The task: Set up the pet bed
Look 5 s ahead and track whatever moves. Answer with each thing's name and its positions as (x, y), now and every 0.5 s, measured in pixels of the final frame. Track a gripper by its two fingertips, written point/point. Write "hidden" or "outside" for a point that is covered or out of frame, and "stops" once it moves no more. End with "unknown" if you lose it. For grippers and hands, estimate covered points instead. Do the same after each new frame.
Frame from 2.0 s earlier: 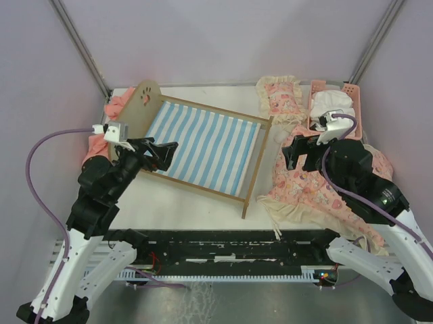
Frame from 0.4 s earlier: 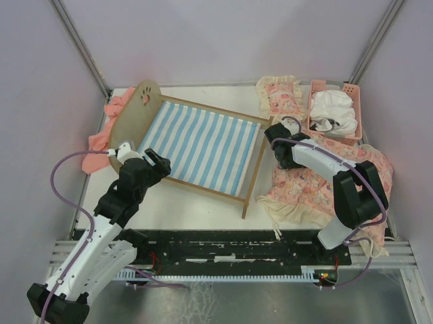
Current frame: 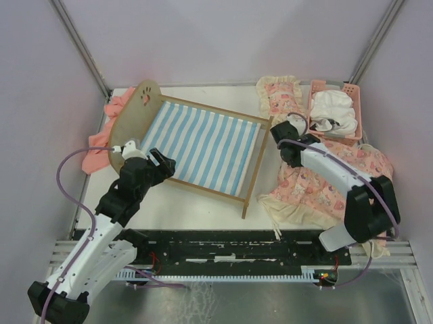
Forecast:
pink patterned ruffled mattress: (327, 187) (293, 148) (266, 144) (250, 112) (277, 113) (265, 107) (258, 158) (234, 178) (221, 183) (214, 178) (200, 165)
robot's left gripper: (158, 169)/(173, 161) (178, 144)/(193, 147) (187, 145)/(200, 154) (215, 156)/(221, 164) (233, 172)/(241, 178) (234, 171)/(234, 171) (158, 143)/(158, 143) (172, 145)/(172, 145) (154, 135)/(154, 135) (150, 124)/(150, 124) (143, 103)/(143, 103)
robot's right gripper: (304, 162)/(304, 162) (305, 121)/(305, 121) (274, 81)/(274, 81) (293, 45)/(293, 45) (295, 45)/(295, 45) (298, 55)/(298, 55) (337, 117)/(337, 117) (268, 149)/(285, 149) (259, 129)/(277, 129) (258, 134)/(259, 134) (257, 132)/(257, 132)

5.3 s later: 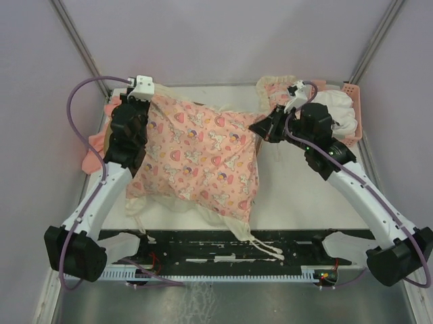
wooden pet bed with striped base: (187, 143) (187, 143) (187, 143) (187, 143) (188, 143) (202, 144) (218, 145) stops
pink patterned ruffled mattress: (193, 158) (187, 145) (190, 148) (189, 147) (188, 146) (203, 146) (221, 146) (226, 146) (227, 146) (225, 145) (222, 144)
robot's left gripper: (132, 91)/(132, 91) (139, 72)/(139, 72) (141, 75)/(157, 78) (172, 85)/(193, 88) (217, 149)/(233, 156) (246, 156)/(246, 156) (268, 155)/(268, 155) (234, 137)/(250, 143) (185, 152)/(199, 155) (160, 156)/(169, 157) (190, 149)/(201, 153)
robot's right gripper: (251, 126)/(251, 126) (245, 109)/(245, 109) (245, 103)/(256, 105) (257, 127)/(270, 132) (256, 143)/(264, 146) (272, 140)/(275, 141) (293, 140)/(296, 141) (291, 126)/(308, 131) (289, 152)/(305, 154) (289, 158)/(293, 158) (279, 157)/(289, 155)

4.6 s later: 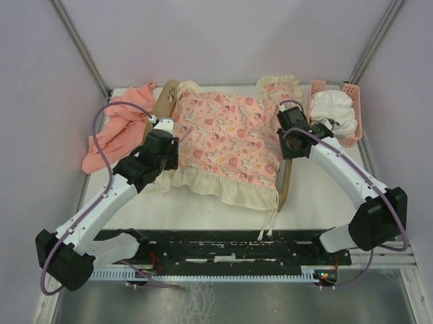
pink patterned ruffled mattress: (224, 144) (222, 144) (220, 144) (219, 141) (218, 137) (217, 134) stops
robot's left gripper: (163, 156)/(175, 157) (210, 157)/(221, 163) (244, 187)/(257, 197) (249, 189)/(249, 189) (240, 159)/(240, 159) (235, 150)/(235, 150) (235, 150)/(235, 150) (235, 151)/(235, 151) (234, 152)/(234, 152) (240, 154)/(240, 154) (240, 155)/(240, 155)
robot's right gripper: (286, 156)/(292, 155) (284, 160)/(294, 159) (295, 160)/(306, 160) (289, 166)/(300, 165) (268, 172)/(276, 170) (254, 178)/(261, 175) (251, 180)/(258, 177) (249, 179)/(252, 178) (269, 172)/(269, 172) (282, 157)/(282, 157) (283, 153)/(283, 153)

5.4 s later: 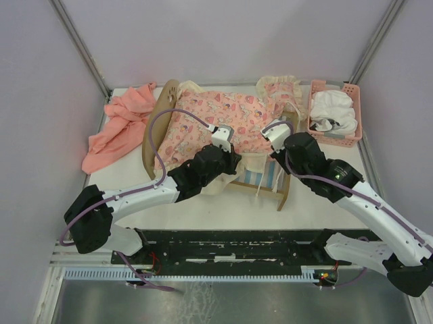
wooden pet bed with striped base: (220, 144) (220, 144) (220, 144) (220, 144) (215, 143) (206, 139) (198, 136) stops
pink patterned ruffled mattress: (218, 132) (218, 132) (219, 133) (219, 136) (215, 135) (207, 133) (200, 132) stops
robot's left gripper: (240, 156)/(240, 156) (239, 156)/(239, 156) (238, 158)/(238, 158) (240, 164)/(240, 164) (240, 170)/(240, 170) (234, 166)/(234, 166) (233, 166)/(233, 166) (233, 166)/(233, 166) (234, 165)/(234, 165) (234, 165)/(234, 165) (231, 165)/(238, 168)
robot's right gripper: (284, 153)/(284, 153) (285, 153)/(285, 153) (282, 165)/(294, 161) (287, 163)/(298, 163) (283, 167)/(287, 167) (267, 154)/(271, 153) (270, 170)/(280, 169) (260, 190)/(267, 189) (259, 187)/(265, 187) (265, 187)/(265, 187) (262, 189)/(262, 189)

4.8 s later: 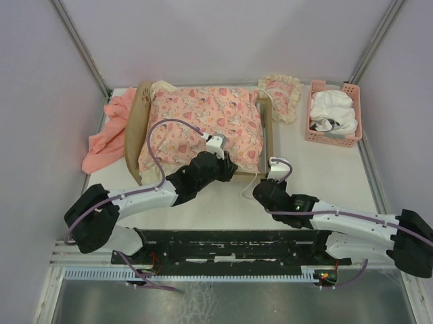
robot's left gripper: (233, 165)/(237, 166) (234, 183)/(240, 188) (250, 198)/(256, 205) (261, 199)/(262, 200) (256, 203)/(256, 203) (251, 207)/(251, 207) (250, 202)/(250, 202) (249, 191)/(249, 191) (251, 179)/(251, 179) (250, 182)/(250, 182) (247, 186)/(247, 186)
robot's right gripper: (265, 184)/(265, 184) (257, 192)/(257, 192) (258, 193)/(258, 193) (260, 193)/(260, 193) (263, 181)/(273, 182) (271, 173)/(281, 174) (274, 149)/(274, 149) (278, 143)/(278, 143) (271, 128)/(273, 128) (275, 157)/(284, 156) (256, 192)/(264, 189)

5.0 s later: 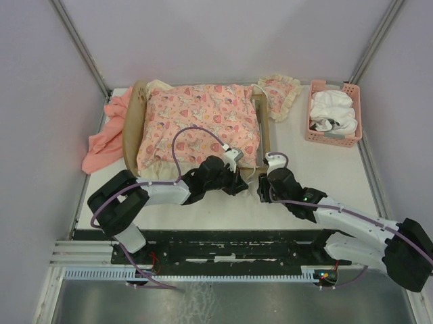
robot's left gripper: (248, 186)/(248, 186) (247, 186)/(247, 186) (247, 185)/(247, 185) (243, 190)/(243, 190) (242, 187)/(245, 189) (245, 175)/(249, 179) (248, 176)/(251, 178) (253, 175)/(253, 175) (255, 178)/(255, 178) stops
robot's right gripper: (258, 191)/(265, 189) (250, 196)/(258, 193) (252, 195)/(256, 194) (264, 183)/(264, 183) (260, 180)/(260, 180) (260, 177)/(260, 177) (260, 177)/(260, 177) (260, 175)/(260, 175) (257, 173)/(257, 173) (255, 171)/(255, 171) (252, 174)/(252, 174)

